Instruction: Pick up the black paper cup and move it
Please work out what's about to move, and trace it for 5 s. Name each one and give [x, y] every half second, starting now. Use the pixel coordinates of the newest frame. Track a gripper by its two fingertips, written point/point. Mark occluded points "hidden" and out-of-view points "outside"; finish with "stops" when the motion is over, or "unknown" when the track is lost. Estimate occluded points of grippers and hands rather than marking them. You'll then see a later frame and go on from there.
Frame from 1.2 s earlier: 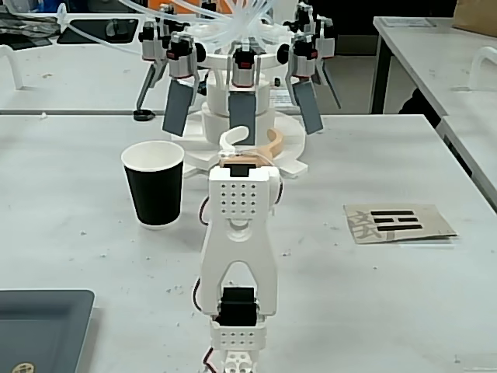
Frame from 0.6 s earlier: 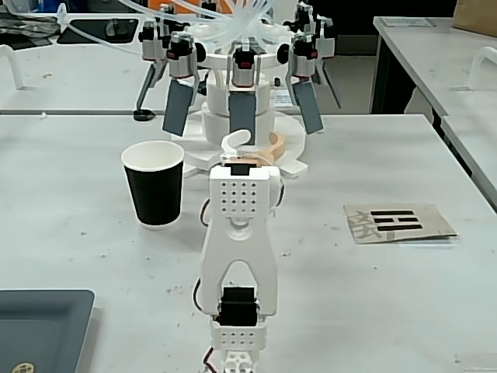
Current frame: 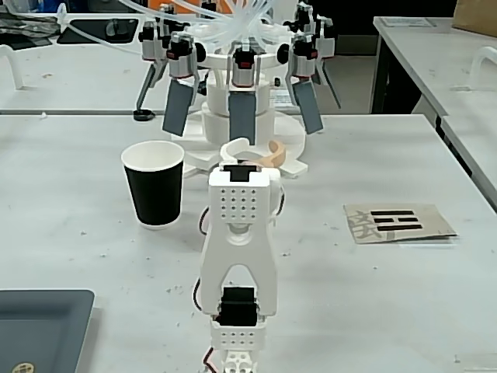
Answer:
robot gripper: [246, 142]/[272, 144] [245, 152]/[272, 153] [242, 162]/[273, 164] [222, 173]/[272, 178] [188, 180]/[255, 176] [154, 188]/[238, 173] [120, 196]/[221, 171] [108, 190]/[208, 165] [102, 183]/[198, 160] [94, 180]/[189, 156] [100, 173]/[185, 155]

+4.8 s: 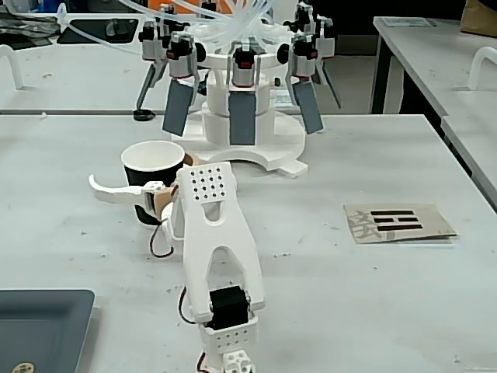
black paper cup: [154, 185] [154, 185] [160, 183] [165, 181] [169, 176] [182, 173] [193, 173] [206, 175] [225, 178] [237, 169] [244, 155]
robot gripper: [92, 178]/[185, 155] [113, 166]/[185, 155] [138, 159]/[185, 155] [150, 156]/[185, 155] [155, 152]/[189, 151] [169, 151]/[203, 150] [180, 152]/[214, 151] [193, 156]/[228, 156] [215, 159]/[250, 160] [228, 147]/[262, 149] [236, 131]/[269, 134]

